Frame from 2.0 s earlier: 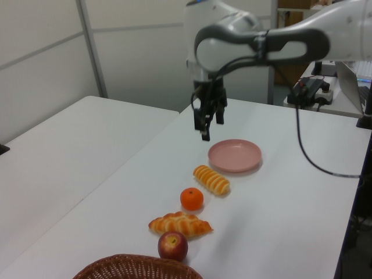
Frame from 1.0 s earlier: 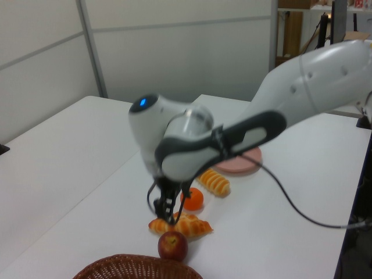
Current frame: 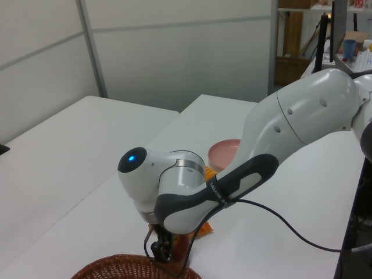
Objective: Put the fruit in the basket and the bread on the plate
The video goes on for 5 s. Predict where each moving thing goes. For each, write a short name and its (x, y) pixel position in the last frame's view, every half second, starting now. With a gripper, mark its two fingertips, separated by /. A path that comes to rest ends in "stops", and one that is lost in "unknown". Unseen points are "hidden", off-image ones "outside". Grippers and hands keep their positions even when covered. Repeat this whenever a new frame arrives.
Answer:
red apple: (174, 247) (173, 244) (169, 228) (163, 239) hidden hidden hidden hidden hidden hidden hidden
golden croissant: (180, 225) (180, 225) (180, 225) (180, 225) (180, 225) (180, 225) (180, 225) (180, 226) (179, 227) (176, 226) (170, 224)
orange: (192, 199) (192, 199) (192, 199) (192, 199) hidden (192, 199) (192, 199) (192, 199) hidden hidden (203, 191)
gripper: (184, 233)/(171, 261) (183, 234)/(171, 259) (176, 214)/(162, 238) (172, 228)/(158, 257) (173, 243)/(157, 277) (188, 186)/(170, 210) (196, 187)/(183, 210) (193, 203)/(181, 227) (191, 215)/(180, 238) (186, 222)/(182, 231) (181, 177)/(181, 177)

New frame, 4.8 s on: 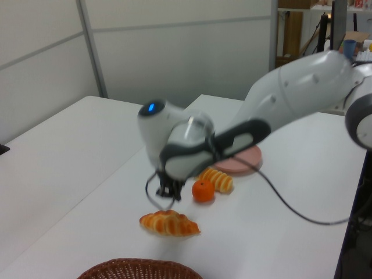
golden croissant: (170, 224) (170, 224) (170, 224) (170, 225) (168, 224) (171, 192) (203, 144) (233, 143) (238, 146) stops
gripper: (177, 202)/(177, 203) (195, 149)/(192, 152) (187, 186)/(176, 202) (188, 211)/(174, 234) (185, 224)/(174, 242) (176, 204)/(171, 209) (211, 143)/(206, 147) (245, 146)/(241, 149) (246, 131)/(234, 142) (254, 111)/(240, 126) (216, 146)/(204, 164)

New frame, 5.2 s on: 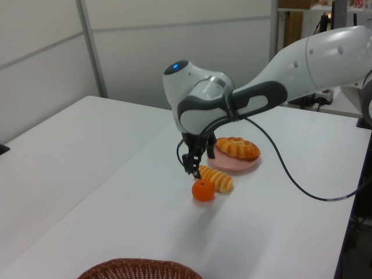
orange: (203, 191) (203, 191) (203, 191) (203, 191) (200, 191) (186, 188) (164, 232) (156, 259) hidden hidden hidden
gripper: (211, 159)/(198, 177) (207, 182)/(192, 200) (209, 181)/(193, 199) (213, 181)/(198, 198) (210, 191)/(198, 205) (198, 182)/(185, 197) (174, 230)/(159, 251) (168, 260)/outside (166, 266)/outside (183, 197)/(162, 218) (212, 164)/(194, 180)

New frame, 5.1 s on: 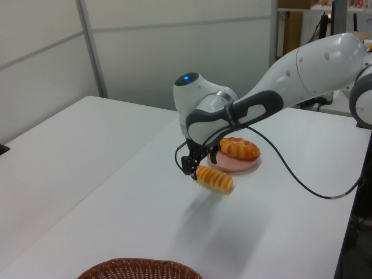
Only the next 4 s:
striped bread roll: (213, 178) (212, 179) (211, 174) (217, 153) (233, 148) (233, 152) (231, 156) stops
gripper: (213, 164)/(195, 179) (220, 171)/(203, 185) (217, 175)/(207, 184) (223, 151)/(216, 156) (236, 149)/(230, 154) (242, 143)/(227, 154) (239, 138)/(223, 151) (235, 134)/(219, 151) (237, 133)/(221, 150)

